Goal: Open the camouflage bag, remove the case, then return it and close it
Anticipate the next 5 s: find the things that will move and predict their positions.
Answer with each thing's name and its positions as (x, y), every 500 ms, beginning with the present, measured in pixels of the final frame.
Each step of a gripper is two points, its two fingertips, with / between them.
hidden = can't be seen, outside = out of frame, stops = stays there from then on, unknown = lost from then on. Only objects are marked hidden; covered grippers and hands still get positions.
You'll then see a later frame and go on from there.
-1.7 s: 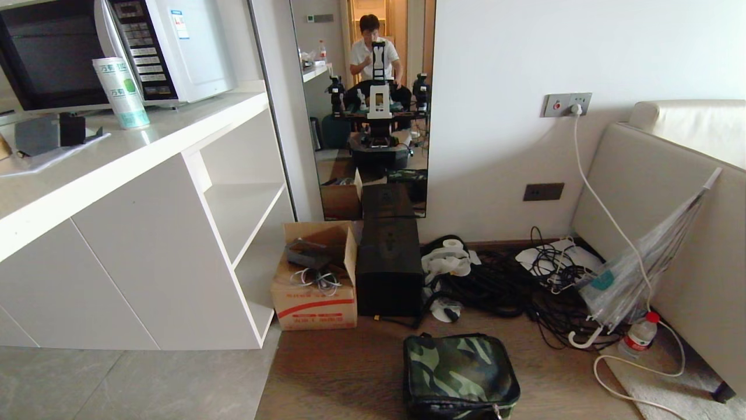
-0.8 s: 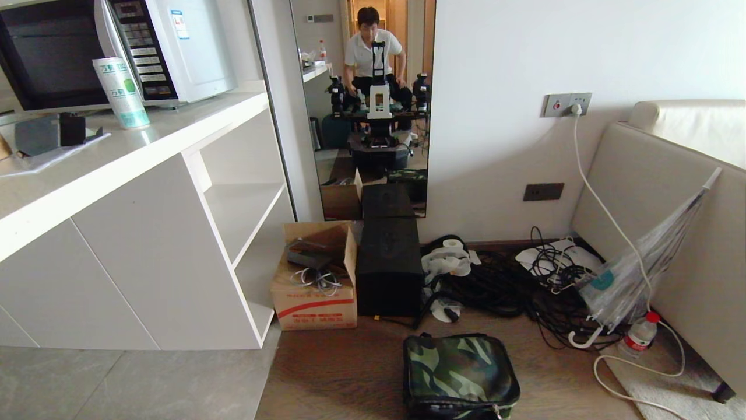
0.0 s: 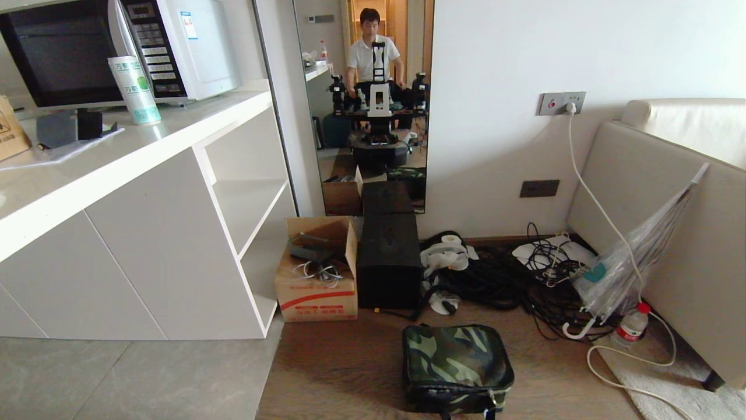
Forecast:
camouflage bag: (457, 369) (457, 368) (457, 363) (458, 346) (460, 329) (462, 313) (465, 297) (468, 282) (472, 267) (478, 254) (483, 246)

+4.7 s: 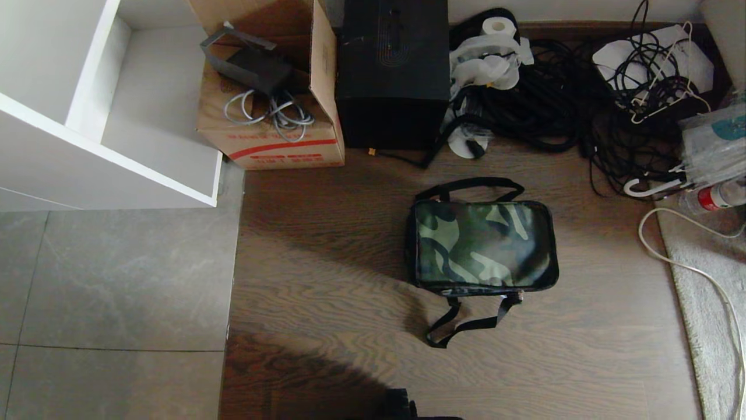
camouflage bag: (481, 249) (485, 243) (489, 238) (492, 233) stops
robot's right gripper: outside outside outside outside outside outside (693, 369)/(694, 370) (589, 341)/(590, 341) (531, 319)/(554, 319) (510, 294)/(544, 294) (502, 280)/(540, 280)

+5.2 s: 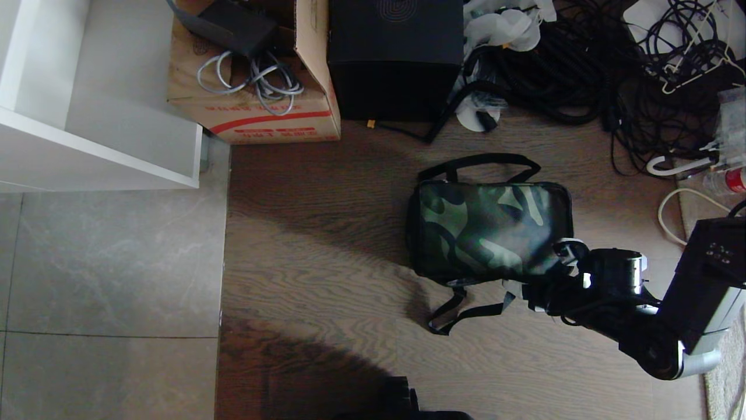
robot's right gripper: (503, 280)/(543, 278) (517, 280)/(538, 279) (527, 278)/(529, 278) (550, 296)/(552, 296) (569, 296)/(570, 295) (588, 287)/(590, 287) (593, 278)/(595, 277) (584, 263)/(586, 262) (583, 246)/(584, 245) (592, 234)/(594, 234) (596, 222)/(598, 222)

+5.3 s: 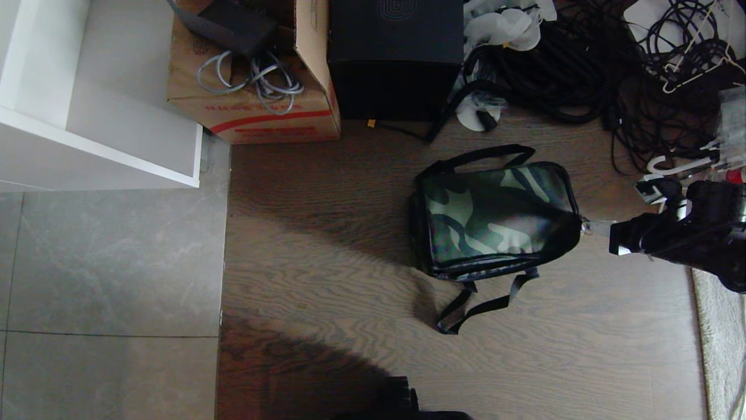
camouflage bag: (495, 222) (494, 220) (493, 220) (494, 219) (493, 218) (493, 219) (485, 221) (467, 225) stops
robot's right gripper: (596, 216)/(598, 216) (590, 203)/(591, 203) (580, 181)/(581, 181) (580, 167)/(582, 166) (575, 168)/(586, 167) (565, 188)/(590, 189) (551, 200)/(573, 221) (525, 220)/(543, 248) (525, 237)/(549, 263) (534, 241)/(560, 267) (521, 236)/(545, 263)

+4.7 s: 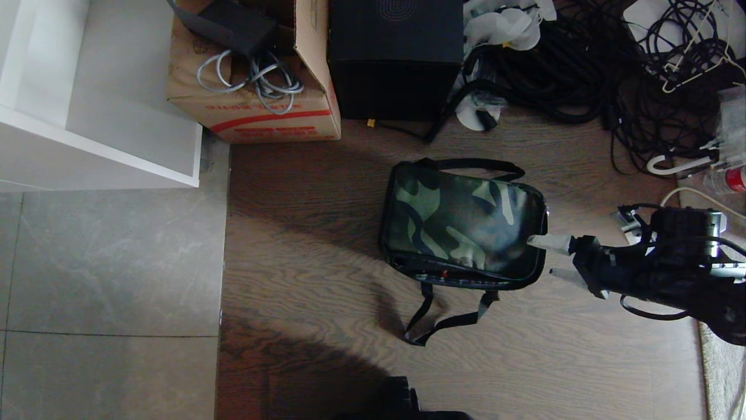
camouflage bag: (464, 226) (463, 226) (462, 226) (460, 225) (460, 224) (460, 222) (462, 222) (464, 222) (468, 221) (470, 202) (471, 192)
robot's right gripper: (530, 237)/(554, 265) (515, 241)/(539, 268) (504, 238)/(528, 262) (495, 243)/(524, 263) (499, 246)/(519, 259) (511, 245)/(512, 245) (519, 209)/(520, 210) (533, 185)/(534, 186) (531, 168)/(543, 179) (540, 118)/(549, 148) (543, 106)/(552, 139)

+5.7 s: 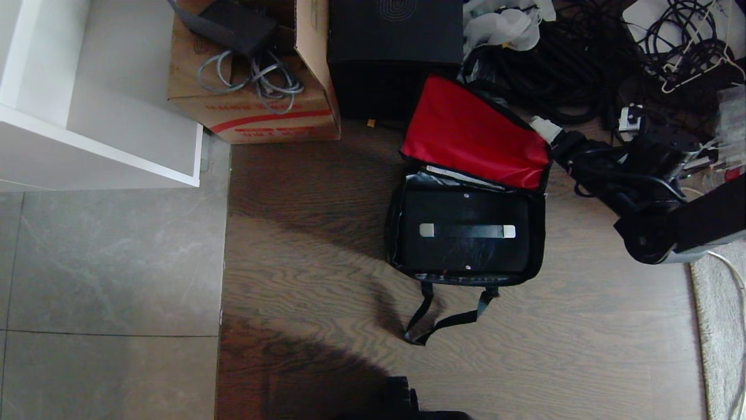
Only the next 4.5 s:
robot's right gripper: (532, 113)/(556, 134) (545, 112)/(572, 135) (560, 107)/(585, 137) (565, 146)/(580, 164) (601, 258)/(602, 258) (704, 392)/(705, 392) outside outside outside outside

